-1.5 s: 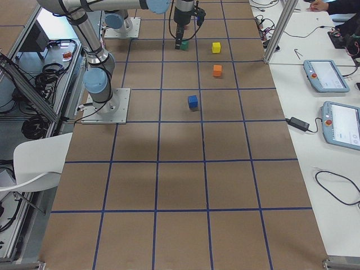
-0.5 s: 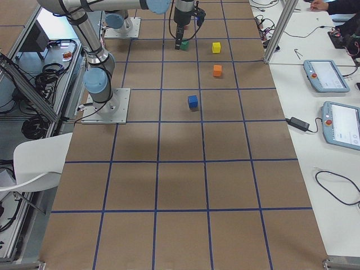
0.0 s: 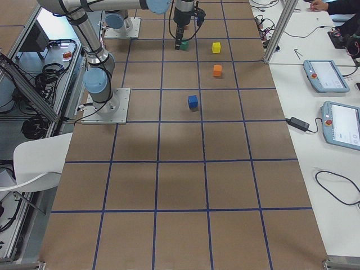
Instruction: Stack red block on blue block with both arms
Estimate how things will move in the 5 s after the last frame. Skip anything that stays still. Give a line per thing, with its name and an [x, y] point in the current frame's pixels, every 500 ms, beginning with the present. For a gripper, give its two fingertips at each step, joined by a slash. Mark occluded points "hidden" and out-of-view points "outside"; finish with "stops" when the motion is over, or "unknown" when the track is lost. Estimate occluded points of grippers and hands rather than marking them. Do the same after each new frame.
red block: hidden hidden hidden hidden hidden hidden hidden hidden hidden [197, 43] [198, 54]
robot's left gripper: outside outside outside outside/[192, 1] [189, 10]/[188, 16] [186, 17]/[184, 23] [184, 21]/[183, 27] [190, 21]/[189, 24] [201, 21]/[201, 25] [199, 39]/[199, 44] [199, 52]/[200, 57]

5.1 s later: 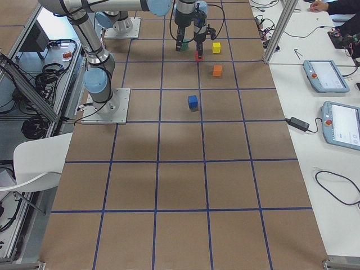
robot's left gripper: [200, 53]/[200, 58] [200, 52]/[201, 59] [205, 35]/[205, 43] [204, 6]/[202, 14] outside outside stops
robot's right gripper: [180, 40]/[178, 51] [183, 46]/[182, 56] [190, 47]/[189, 58] [201, 46]/[201, 56] [204, 44]/[205, 54] [202, 46]/[204, 56] [200, 49]/[201, 59] [198, 51]/[200, 61] [198, 55]/[199, 61] [200, 51]/[202, 57] [203, 48]/[204, 55]

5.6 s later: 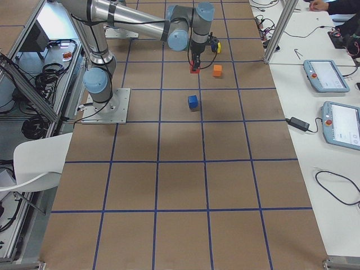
red block: [195, 67] [192, 83] [192, 91] [192, 93] [192, 95] stops
robot's right gripper: [193, 65]/[194, 71] [190, 81]/[191, 88] [190, 88]/[192, 95] [189, 90]/[191, 97] [190, 92]/[192, 99] [190, 93]/[192, 100] [191, 93]/[193, 100] [191, 92]/[193, 101] [192, 89]/[195, 101] [196, 75]/[199, 88] [191, 51]/[193, 63]

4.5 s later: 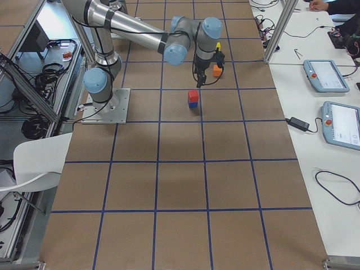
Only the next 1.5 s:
robot's right gripper: [196, 73]/[199, 86] [190, 50]/[193, 62] [188, 45]/[191, 57] [187, 42]/[188, 54]

